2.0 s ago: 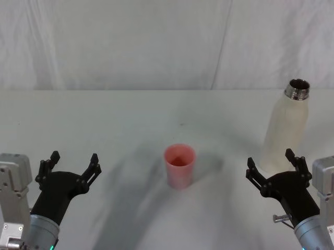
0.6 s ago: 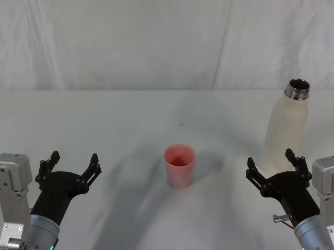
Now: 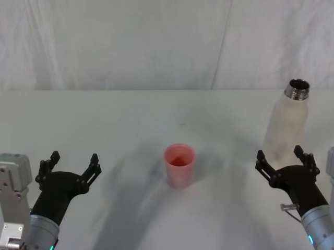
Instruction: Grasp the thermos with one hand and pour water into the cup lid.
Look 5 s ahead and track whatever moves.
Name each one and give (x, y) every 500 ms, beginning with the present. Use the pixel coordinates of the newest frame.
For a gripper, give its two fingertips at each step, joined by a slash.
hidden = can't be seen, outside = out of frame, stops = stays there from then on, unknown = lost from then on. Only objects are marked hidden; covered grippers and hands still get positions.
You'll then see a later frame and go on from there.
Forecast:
cream thermos bottle: (285, 130) (285, 130) (285, 130) (285, 130) (285, 130) (286, 129) (287, 123) (289, 110) (291, 96) stops
robot's right gripper: (260, 152)/(295, 149) (270, 140)/(304, 139) (269, 133)/(303, 132) (271, 127)/(305, 125) (269, 124)/(301, 121) (268, 124)/(300, 122) (270, 121)/(301, 118) (269, 107)/(303, 99) (271, 98)/(306, 87) stops

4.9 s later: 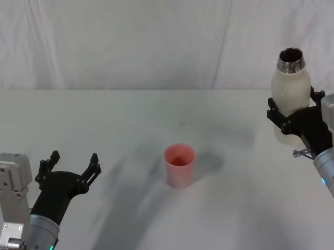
cream thermos bottle: (291, 96) (289, 93) (276, 94) (257, 104) (243, 120) (238, 132) (241, 133) (240, 135) (235, 137) (236, 135) (236, 133)
robot's right gripper: (271, 99)/(306, 88) (269, 96)/(304, 83) (255, 100)/(286, 78) (239, 115)/(264, 89) (225, 133)/(243, 105) (222, 144)/(235, 116) (226, 146)/(236, 118) (226, 146)/(235, 119) (220, 150)/(228, 122) (222, 147)/(229, 120) (222, 146)/(229, 119)

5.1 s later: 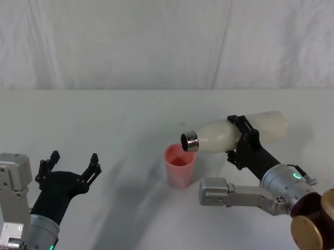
cream thermos bottle: (236, 133) (236, 132) (236, 130) (237, 128) (238, 127) (239, 126) (240, 125) (240, 123) (237, 119) (236, 112) (249, 103)
robot's right gripper: (223, 146)/(229, 119) (223, 145)/(229, 118) (223, 144)/(229, 117) (224, 141)/(229, 114) (226, 139)/(231, 112) (226, 139)/(232, 112) (226, 139)/(231, 112) (226, 138)/(232, 111) (220, 132)/(231, 103) (218, 126)/(234, 97) (231, 111)/(257, 84)

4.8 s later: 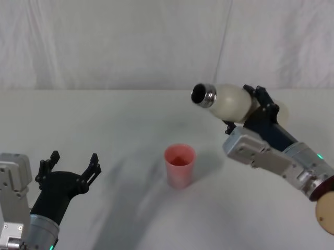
cream thermos bottle: (241, 105) (261, 100) (279, 100) (280, 115) (275, 123) (272, 126) (269, 128) (267, 129) stops
robot's right gripper: (224, 116)/(246, 88) (242, 103)/(274, 82) (260, 104)/(294, 91) (260, 116)/(292, 107) (258, 122)/(289, 115) (254, 125)/(285, 119) (251, 126)/(281, 120) stops

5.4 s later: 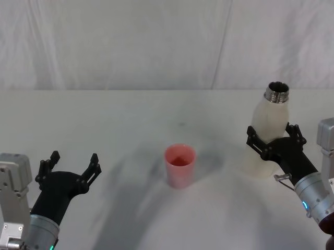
robot's right gripper: (249, 128)/(281, 121) (249, 128)/(281, 121) (249, 128)/(281, 121) (249, 128)/(280, 122) (250, 130)/(281, 123) (251, 132)/(283, 124) (255, 135)/(287, 127) (260, 140)/(293, 131) (257, 156)/(290, 146) (238, 171)/(270, 160) (223, 180)/(254, 168)

